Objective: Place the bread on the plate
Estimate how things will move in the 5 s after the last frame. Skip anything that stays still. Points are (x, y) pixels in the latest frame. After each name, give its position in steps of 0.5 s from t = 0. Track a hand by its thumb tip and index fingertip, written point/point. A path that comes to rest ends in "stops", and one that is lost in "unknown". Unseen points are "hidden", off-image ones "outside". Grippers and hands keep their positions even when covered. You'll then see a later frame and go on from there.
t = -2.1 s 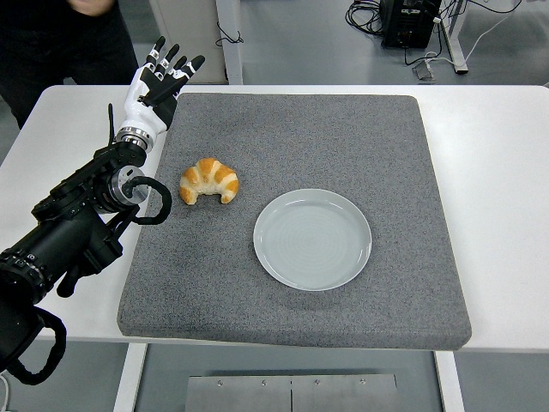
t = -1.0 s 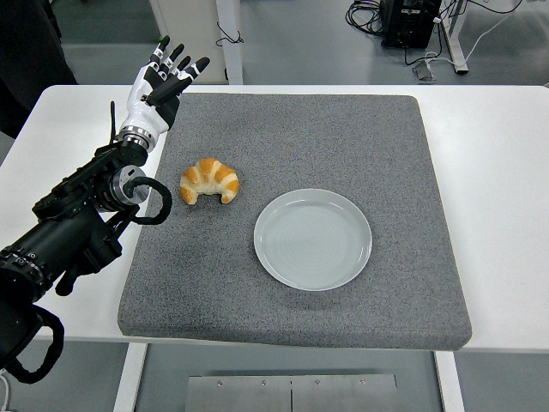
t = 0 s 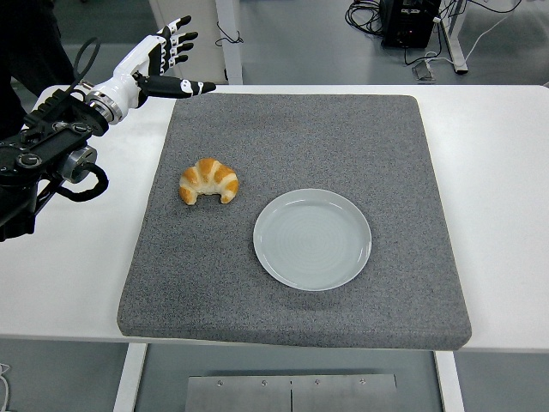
croissant bread: (208, 180) (208, 180) (208, 180) (208, 180) (208, 180) (208, 180) (209, 181) (208, 170) (197, 94) (221, 62) (280, 85)
black and white robot hand: (215, 87)/(190, 17) (218, 135)/(219, 57) (211, 174)/(229, 93) (203, 195)/(224, 118) (205, 203)/(226, 130) (207, 203)/(226, 133) (212, 201)/(232, 155) (213, 186)/(230, 159) (204, 112)/(218, 78) (228, 82)/(245, 45) (284, 106)/(310, 70)

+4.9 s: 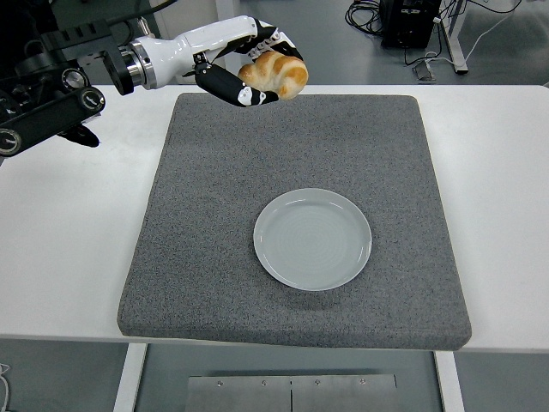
croissant bread: (273, 76) (313, 132) (323, 171) (317, 201) (315, 227) (314, 230) (313, 234) (314, 243) stops
black and white robot hand: (278, 97)/(303, 60) (312, 152)/(346, 120) (322, 189)/(357, 164) (317, 217)/(352, 193) (314, 240)/(349, 218) (315, 243)/(348, 220) (315, 246)/(347, 224) (316, 254)/(348, 233) (316, 258)/(356, 225) (315, 258)/(365, 195) (323, 229)/(364, 149)

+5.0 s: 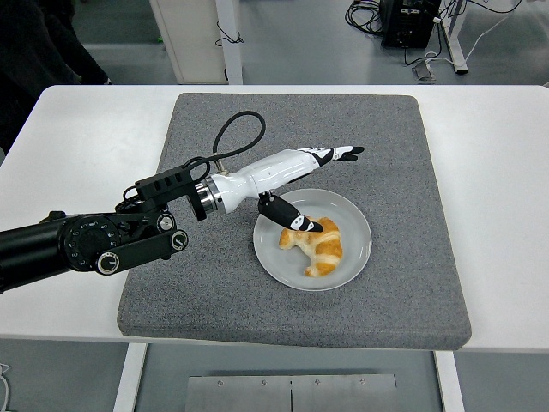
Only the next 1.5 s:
black and white robot hand: (323, 229)/(364, 149) (315, 175)/(329, 83) (252, 113)/(229, 44) (214, 79)/(172, 36)

